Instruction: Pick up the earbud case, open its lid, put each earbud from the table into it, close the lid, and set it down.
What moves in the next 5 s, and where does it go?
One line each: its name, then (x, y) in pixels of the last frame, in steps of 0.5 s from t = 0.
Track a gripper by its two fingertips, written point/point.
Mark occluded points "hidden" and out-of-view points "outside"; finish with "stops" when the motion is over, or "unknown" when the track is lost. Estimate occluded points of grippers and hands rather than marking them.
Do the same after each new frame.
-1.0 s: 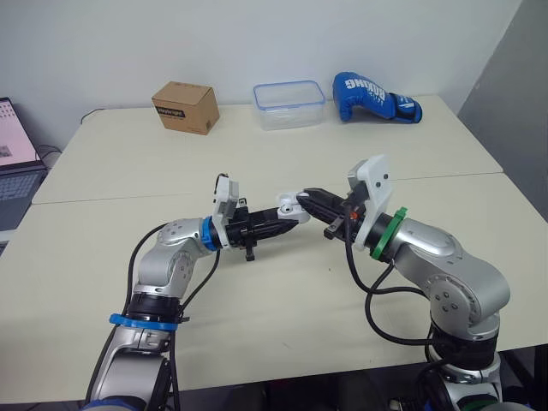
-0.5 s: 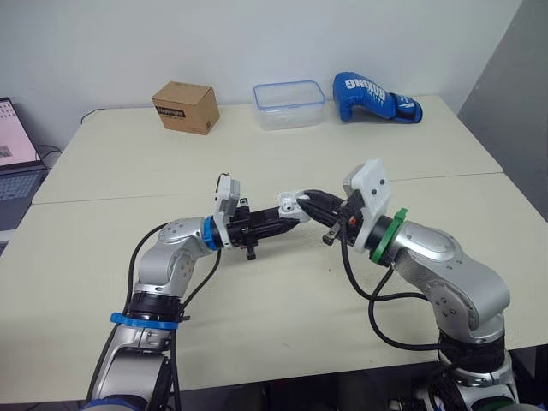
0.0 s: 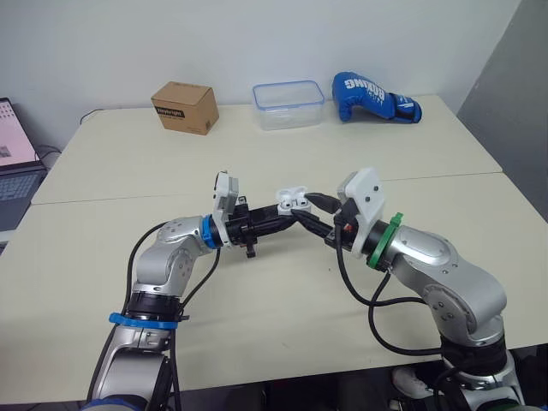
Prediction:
white earbud case: (294, 204) (293, 205) (293, 208) (291, 211) (291, 215) (284, 211) (289, 219) (295, 228) (290, 226) (287, 227) (292, 227)
left gripper: (298, 218)/(295, 208) (297, 221)/(294, 210) (297, 223)/(294, 212) (295, 225)/(292, 215) (295, 225)/(292, 215) (288, 218)/(285, 210) (293, 225)/(291, 220) (299, 231)/(296, 230) (298, 231)/(295, 229) (255, 235)/(247, 234) (221, 245)/(205, 242)
right gripper: (291, 211)/(304, 195) (313, 205)/(322, 182) (306, 185)/(307, 182) (283, 195)/(284, 193) (289, 199)/(290, 196) (310, 194)/(312, 192) (333, 209)/(334, 206) (355, 223)/(356, 220) (355, 221)/(356, 218) (348, 231)/(350, 228) (349, 245)/(351, 243)

